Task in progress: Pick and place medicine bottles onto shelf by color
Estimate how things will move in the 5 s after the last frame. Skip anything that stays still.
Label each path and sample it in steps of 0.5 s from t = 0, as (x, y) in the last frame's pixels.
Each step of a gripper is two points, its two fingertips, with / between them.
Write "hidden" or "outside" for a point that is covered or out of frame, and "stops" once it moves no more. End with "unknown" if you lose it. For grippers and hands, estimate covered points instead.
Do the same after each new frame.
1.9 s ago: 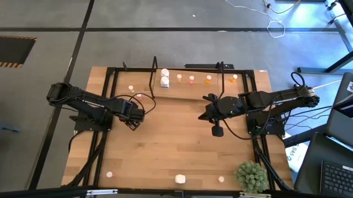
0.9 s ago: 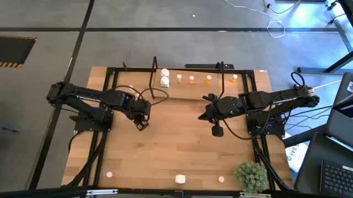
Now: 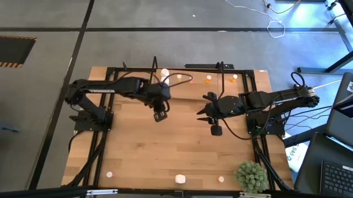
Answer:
robot's left gripper: (165, 104)/(166, 108) (172, 83)/(173, 87) (176, 82)/(176, 86) (181, 85)/(180, 88) stops
robot's right gripper: (197, 119)/(197, 114) (199, 117)/(198, 111) (199, 116)/(198, 111) (200, 107)/(201, 102) (201, 108)/(202, 103) (202, 103)/(203, 98) stops

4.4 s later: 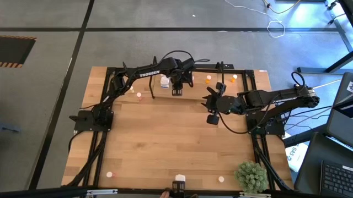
robot's left gripper: (180, 83)/(180, 87) (180, 83)/(180, 86) (180, 83)/(180, 86) (180, 83)/(180, 86) (180, 81)/(180, 87) (180, 81)/(180, 87) (180, 79)/(180, 84) (173, 88)/(173, 94) (160, 98)/(162, 105) (142, 112)/(144, 118) (138, 121)/(141, 128)

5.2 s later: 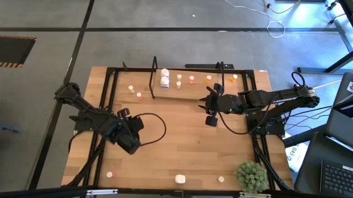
robot's left gripper: (138, 124)/(140, 130) (129, 135)/(131, 142) (115, 154)/(115, 161) (112, 168)/(110, 175) (112, 170)/(110, 177) (111, 170)/(110, 177) (112, 169)/(111, 176) (113, 175)/(112, 182) (110, 168)/(109, 174) (109, 169)/(109, 176) (109, 169)/(109, 178)
robot's right gripper: (198, 105)/(199, 100) (198, 108)/(199, 103) (198, 123)/(198, 117) stops

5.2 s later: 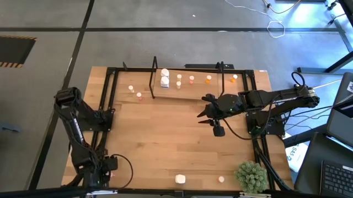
robot's left gripper: (110, 169)/(110, 178) (110, 169)/(110, 178) (109, 169)/(110, 178) (111, 169)/(112, 178) (110, 170)/(111, 179) (110, 171)/(111, 179) (111, 173)/(112, 177) (113, 173)/(114, 177) (129, 169)/(130, 173) (145, 148)/(146, 153) (158, 125)/(157, 129)

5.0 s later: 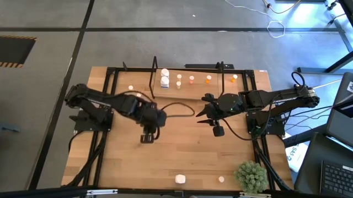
pink medicine bottle with white cap: hidden hidden hidden hidden hidden (175, 95) (181, 98) (182, 105) (181, 108) stops
robot's left gripper: (158, 125)/(157, 129) (161, 113)/(161, 117) (161, 116)/(161, 120) (164, 117)/(164, 121) (167, 107)/(167, 111) (176, 88)/(177, 92) (183, 95)/(183, 99) (184, 104)/(183, 108) stops
robot's right gripper: (197, 122)/(196, 117) (192, 125)/(190, 120) (186, 124)/(184, 115) (180, 122)/(178, 113) (195, 123)/(193, 114) (205, 115)/(204, 106) (203, 116)/(203, 106) (191, 111)/(192, 102) (184, 112)/(185, 103) (184, 110)/(185, 102) (182, 111)/(183, 102)

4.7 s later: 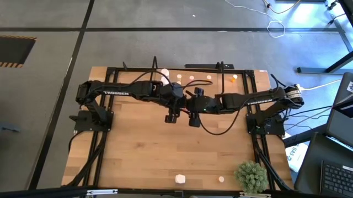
pink medicine bottle with white cap: (181, 108) (181, 108) (181, 108) (181, 108) (181, 108) hidden hidden hidden hidden (188, 100) (196, 94)
robot's left gripper: (185, 106)/(184, 110) (184, 106)/(184, 110) (184, 106)/(184, 110) (185, 106)/(184, 110) (185, 105)/(184, 109) (185, 104)/(184, 109) (186, 104)/(185, 110) (186, 103)/(185, 109) (185, 99)/(184, 105) (178, 95)/(178, 101) (168, 94)/(168, 101)
robot's right gripper: (183, 111)/(185, 102) (182, 111)/(183, 102) (182, 110)/(183, 104) (182, 109)/(183, 104) (182, 109)/(183, 104) (182, 109)/(183, 104) (182, 109)/(183, 104) (182, 109)/(183, 104) (183, 109)/(183, 104) (183, 108)/(184, 102) (192, 100)/(193, 95)

